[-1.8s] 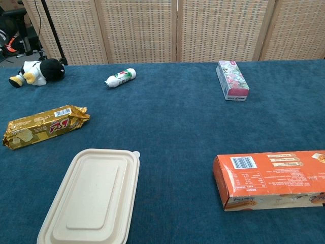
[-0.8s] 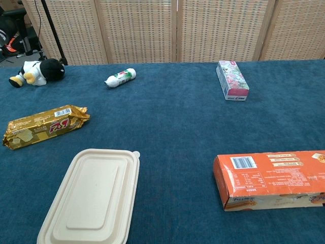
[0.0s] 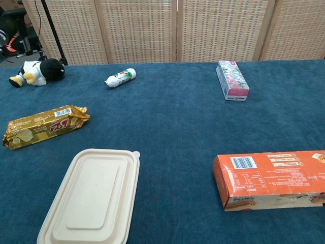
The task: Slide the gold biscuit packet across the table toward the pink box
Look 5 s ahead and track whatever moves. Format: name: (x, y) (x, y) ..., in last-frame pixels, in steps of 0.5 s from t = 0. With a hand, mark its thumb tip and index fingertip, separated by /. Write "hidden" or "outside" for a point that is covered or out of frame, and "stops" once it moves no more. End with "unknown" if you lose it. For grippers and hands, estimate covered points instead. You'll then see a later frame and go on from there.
gold biscuit packet: (46, 127) (46, 127) (46, 127) (46, 127) (46, 127) (46, 127) (46, 127) (48, 126) (56, 124) (70, 122) (84, 123)
left robot hand: outside outside outside outside outside outside outside (11, 103)/(8, 104) (31, 99)/(25, 99) (50, 94)/(43, 95) (67, 93)/(61, 94)

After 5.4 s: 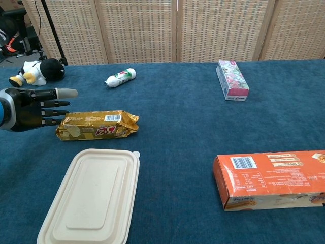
gold biscuit packet: (96, 126) (110, 128) (125, 130) (140, 133) (153, 135) (161, 136) stops
left robot hand: (77, 93)/(71, 95) (92, 97)/(85, 98) (106, 97)/(99, 99) (120, 96)/(112, 98) (134, 97)/(125, 98) (137, 95)/(128, 95) (98, 82)/(89, 66) outside outside outside outside
right robot hand: outside outside outside outside outside outside outside outside outside (324, 140)/(299, 77) (268, 141)/(230, 82)

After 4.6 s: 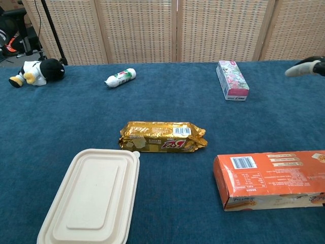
gold biscuit packet: (162, 137) (162, 137) (162, 137) (162, 137) (162, 137) (162, 137) (162, 137) (162, 137) (162, 137) (163, 134) (172, 126)
right robot hand: (324, 137)/(286, 74) (253, 142)/(216, 84) (217, 146)/(186, 95) (198, 149)/(172, 101) (182, 151)/(157, 106) (175, 150)/(152, 106) (166, 153)/(145, 110) (156, 151)/(135, 111) (152, 145)/(133, 107) (152, 139)/(134, 104) (162, 129)/(143, 99)

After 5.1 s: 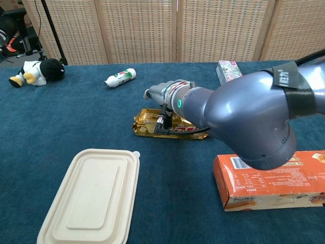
right robot hand: (164, 127)/(145, 98) (172, 127)/(153, 97) (164, 136)/(143, 98) (145, 140)/(122, 101) (135, 140)/(112, 101) (138, 133)/(116, 97) (138, 126)/(116, 91) (143, 132)/(110, 99) (139, 143)/(96, 113) (147, 146)/(106, 118) (158, 143)/(119, 115)

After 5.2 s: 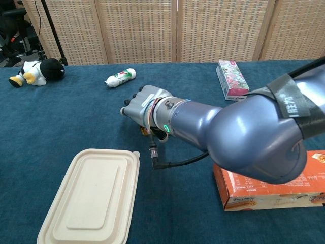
gold biscuit packet: (178, 120) (179, 120) (189, 120) (202, 118) (213, 117) (231, 117) (236, 117) (240, 117) stops
right robot hand: (162, 140)/(123, 113) (174, 138)/(137, 112) (191, 133)/(154, 108) (205, 131)/(169, 107) (216, 129)/(180, 106) (235, 127)/(197, 105) (240, 127)/(202, 103) (241, 119)/(202, 96) (233, 103)/(195, 80) (228, 95)/(192, 73) (226, 95)/(191, 73)

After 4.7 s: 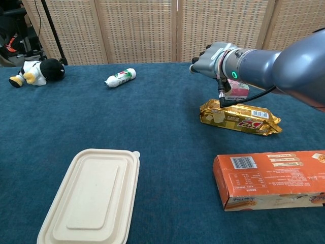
right robot hand: (227, 93)/(192, 71) (225, 96)/(190, 74) (224, 98)/(189, 77) (228, 100)/(192, 79) (230, 102)/(193, 81) (225, 98)/(188, 78) (220, 100)/(185, 80) (218, 106)/(186, 85) (222, 106)/(187, 82) (226, 95)/(187, 65) (245, 98)/(209, 56)

